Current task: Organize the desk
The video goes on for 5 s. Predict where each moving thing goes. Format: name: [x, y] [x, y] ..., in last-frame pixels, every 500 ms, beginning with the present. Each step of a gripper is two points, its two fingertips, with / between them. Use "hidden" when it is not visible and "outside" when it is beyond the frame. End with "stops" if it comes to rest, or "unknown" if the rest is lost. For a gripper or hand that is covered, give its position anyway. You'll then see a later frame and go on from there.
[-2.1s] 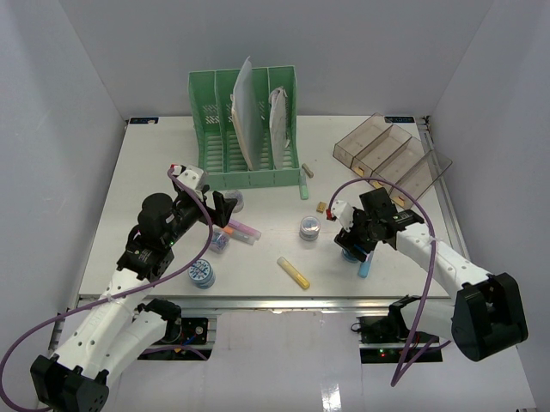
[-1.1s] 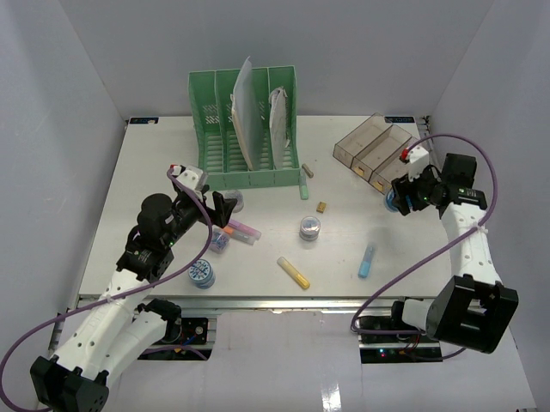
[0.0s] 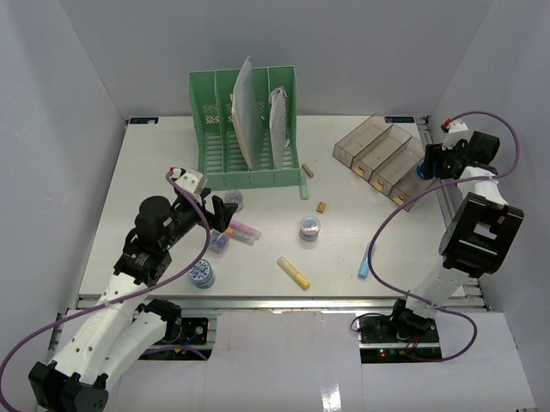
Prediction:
blue jar with patterned lid: [201, 273] [201, 273] [201, 273] [201, 273] [201, 273] [201, 273] [201, 273] [202, 274] [228, 260] [270, 236] [291, 217]
robot's left gripper: [212, 189]/[237, 203] [212, 190]/[237, 204] [212, 190]/[238, 203] [218, 202]/[241, 206] [202, 235]/[228, 222] [184, 271]/[211, 255] [189, 280]/[215, 264] [192, 283]/[212, 270] [211, 269]/[230, 258] [261, 246]/[270, 243] [285, 223]/[289, 221]
robot's right gripper: [423, 168]/[443, 165] [429, 163]/[450, 160] [423, 165]/[448, 162] [405, 177]/[429, 168] [348, 233]/[361, 214] [346, 235]/[359, 216] [346, 235]/[359, 215] [346, 237]/[359, 217] [343, 245]/[352, 223] [327, 256]/[326, 227] [306, 236]/[305, 206]

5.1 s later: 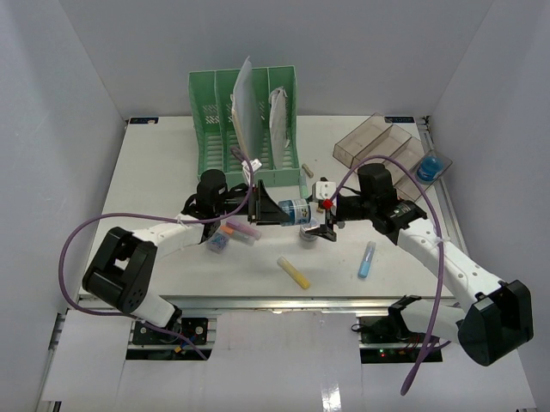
blue jar with patterned lid: [295, 212] [297, 210] [297, 211] [298, 211] [317, 204] [357, 194] [407, 180] [416, 166] [417, 170] [419, 172] [420, 173]
robot's left gripper: [287, 222]/[291, 219] [289, 221]/[292, 219] [290, 221]/[293, 220] [290, 219]/[294, 218] [288, 207]/[295, 208] [251, 191]/[269, 201] [222, 213]/[245, 225] stops
robot's right gripper: [304, 232]/[305, 201] [301, 222]/[304, 192] [302, 225]/[300, 191] [301, 223]/[300, 198] [306, 217]/[306, 193] [357, 204]/[369, 184] [400, 191]/[416, 183] [410, 177]/[427, 170] [416, 179]/[432, 171] stops

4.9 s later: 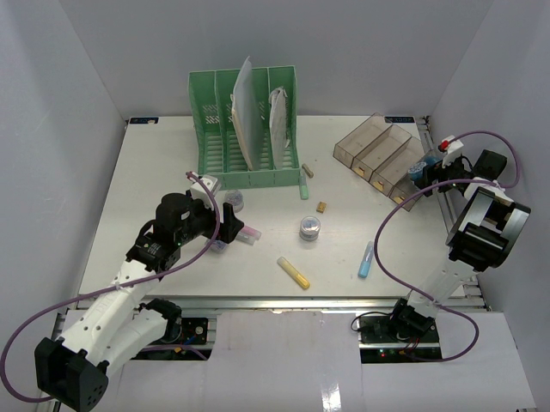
clear paper clip tub: [309, 228] [309, 228] [309, 228] [309, 228] [309, 228] [309, 228] [310, 223] [312, 217] [321, 199] hidden hidden
robot's left gripper: [219, 212]/[243, 223] [219, 212]/[243, 223] [218, 213]/[242, 223] [208, 222]/[234, 224] [198, 216]/[226, 218] stops
robot's right gripper: [416, 182]/[436, 170] [415, 181]/[435, 171] [415, 169]/[437, 158] [351, 198]/[365, 177] [309, 226]/[321, 205] [298, 230]/[314, 212] [301, 232]/[316, 214] [303, 235]/[313, 221] [335, 178]/[349, 165] [378, 141]/[397, 132] [383, 149]/[402, 141]

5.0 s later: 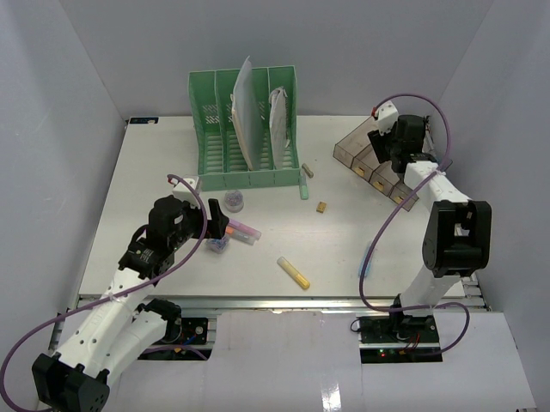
clear tub of colored clips: [217, 241] [217, 241] [217, 241] [217, 241] [217, 241] [217, 241] [217, 241] [218, 241] [219, 238] [220, 235] [233, 233]
robot's left gripper: [200, 214]/[227, 218] [201, 215]/[228, 218] [201, 216]/[228, 219] [201, 216]/[228, 219] [201, 215]/[228, 219] [206, 223]/[231, 220] [203, 242]/[224, 229] [207, 252]/[229, 236] [207, 253]/[229, 237] [208, 245]/[224, 234] [255, 237]/[264, 239]
robot's right gripper: [382, 149]/[400, 140] [401, 153]/[420, 147] [403, 143]/[426, 138] [397, 149]/[423, 143] [382, 159]/[405, 149] [354, 191]/[371, 173] [337, 215]/[350, 194] [337, 217]/[351, 195] [337, 218]/[351, 196] [335, 221]/[348, 198] [322, 258]/[317, 230]

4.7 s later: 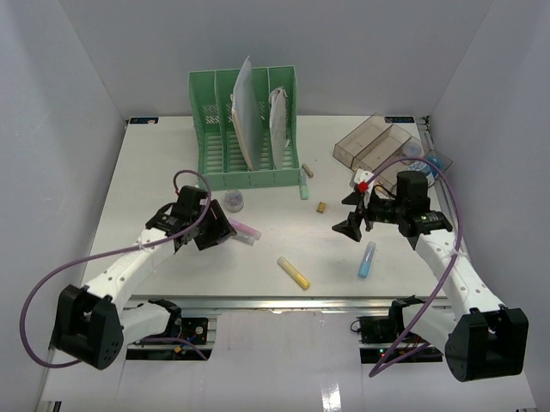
clear tub of colored clips: [221, 234] [239, 232] [256, 229] [274, 227] [289, 221] [303, 215] hidden hidden hidden hidden [399, 166]
robot's left gripper: [220, 242]/[236, 232] [264, 238]/[268, 242] [271, 237]/[273, 241] [273, 234]/[275, 238] [273, 235]/[275, 238] [270, 209]/[277, 219] [240, 205]/[257, 221] [235, 203]/[254, 218] [233, 204]/[253, 218] stops
robot's right gripper: [331, 227]/[340, 203] [316, 261]/[308, 232] [288, 234]/[285, 203] [278, 242]/[271, 211] [274, 241]/[268, 218] [298, 228]/[296, 206] [355, 186]/[370, 176] [388, 153]/[407, 152] [391, 154]/[410, 154] [394, 154]/[416, 154] [382, 154]/[407, 150]

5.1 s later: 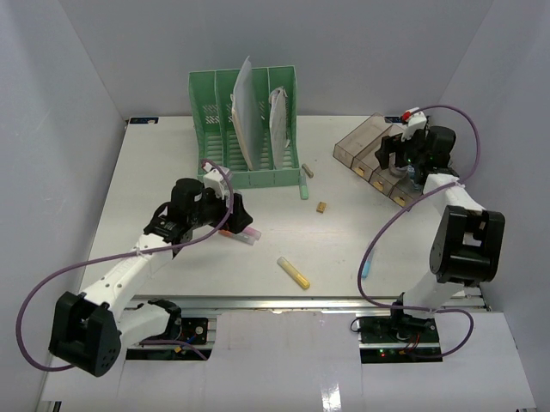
clear tub of purple clips: hidden hidden [233, 201] [237, 199] [260, 208] [272, 210] [277, 207] [289, 200] [304, 191] [383, 174] hidden
robot's left gripper: [230, 210]/[251, 218] [221, 204]/[246, 205] [221, 199]/[244, 198] [226, 200]/[243, 199] [257, 204]/[268, 200] [271, 205]/[277, 199] [273, 205]/[278, 198] [273, 202]/[279, 194] [240, 167]/[259, 163] [213, 192]/[237, 196] [211, 191]/[236, 195]
robot's right gripper: [375, 153]/[399, 145] [349, 205]/[362, 184] [348, 210]/[359, 187] [342, 220]/[351, 195] [307, 226]/[310, 195] [285, 217]/[289, 187] [273, 222]/[278, 193] [273, 216]/[278, 195] [305, 200]/[314, 181] [372, 169]/[388, 160] [382, 170]/[397, 162]

